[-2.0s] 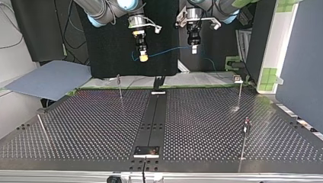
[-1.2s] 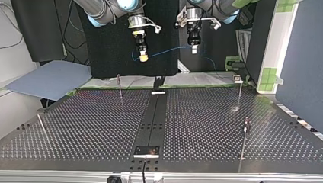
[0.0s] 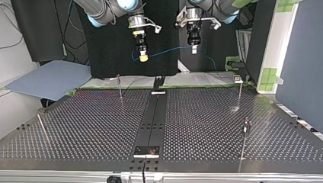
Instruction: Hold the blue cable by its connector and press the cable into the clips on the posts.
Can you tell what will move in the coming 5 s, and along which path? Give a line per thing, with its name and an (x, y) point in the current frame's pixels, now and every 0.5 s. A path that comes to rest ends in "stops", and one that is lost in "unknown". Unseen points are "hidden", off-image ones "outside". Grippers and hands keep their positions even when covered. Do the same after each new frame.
blue cable: (181, 48) (181, 48) (181, 48) (181, 48) (186, 43) (186, 41) (186, 42) (186, 44) (185, 47) (183, 57) (178, 67)
robot's left gripper: (194, 53) (194, 53) (194, 53) (194, 53) (194, 49) (194, 46) (195, 43) (196, 44) (201, 48) (201, 61) (207, 71)
robot's right gripper: (144, 58) (144, 58) (144, 58) (144, 58) (152, 47) (152, 44) (152, 44) (155, 47) (152, 58) (150, 66) (145, 73)

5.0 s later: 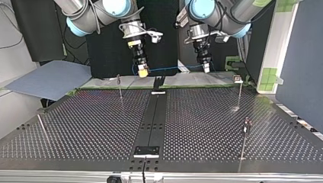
blue cable: (178, 67) (184, 73) (195, 79) (205, 87) (212, 94) (219, 100) (224, 107) (224, 110) (224, 111) (223, 113) (222, 118)
robot's left gripper: (207, 71) (216, 80) (230, 85) (240, 90) (253, 103) (266, 115) (271, 126) (269, 128) (272, 132) (273, 138) (271, 143)
robot's right gripper: (145, 73) (148, 81) (156, 90) (161, 98) (165, 105) (171, 108) (174, 116) (175, 114) (172, 116) (168, 118) (161, 122)

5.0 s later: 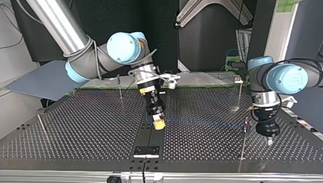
blue cable: (222, 118) (223, 123) (222, 124) (221, 123) (220, 122) (218, 120) (217, 119) stops
robot's left gripper: (271, 143) (275, 150) (274, 150) (269, 146) (268, 138) (256, 119) (259, 118) (257, 111) (249, 112) stops
robot's right gripper: (161, 122) (161, 132) (160, 134) (160, 133) (161, 132) stops

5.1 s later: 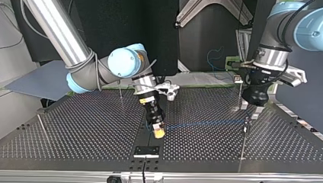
blue cable: (215, 118) (215, 118) (215, 118) (215, 119) (215, 120) (215, 121) (215, 121) (215, 121) (214, 116) (213, 106) (211, 100)
robot's left gripper: (250, 112) (246, 112) (235, 115) (236, 124) (230, 127) (229, 134) (231, 135) (234, 136) (222, 126) (206, 108) (192, 95)
robot's right gripper: (161, 131) (161, 130) (160, 130) (160, 130) (160, 130) (160, 130) (160, 130) (160, 130) (158, 121) (146, 109) (144, 100)

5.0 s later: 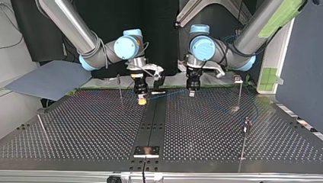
blue cable: (211, 100) (209, 98) (207, 96) (209, 96) (205, 94) (198, 97) (197, 90) (198, 89) (196, 89) (194, 90) (193, 90)
robot's left gripper: (192, 95) (176, 86) (169, 79) (162, 77) (153, 74) (145, 69) (147, 66) (145, 69) (141, 72) (137, 76) (135, 79)
robot's right gripper: (144, 100) (140, 87) (132, 77) (121, 70) (118, 53) (108, 59) (96, 67) (95, 70) (89, 71) (86, 74) (82, 75)

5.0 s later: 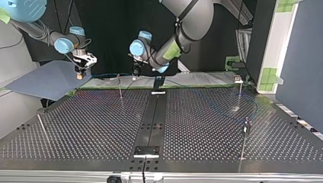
blue cable: (193, 90) (192, 93) (191, 95) (189, 98) (187, 101) (186, 101) (184, 100) (185, 96) (188, 92) (189, 89) (189, 89)
robot's left gripper: (135, 79) (135, 81) (136, 85) (136, 89) (136, 90) (139, 91) (143, 92) (139, 90) (130, 80) (126, 78) (122, 75)
robot's right gripper: (82, 75) (82, 75) (81, 76) (81, 77) (79, 81) (81, 83) (76, 89) (78, 89) (80, 89) stops

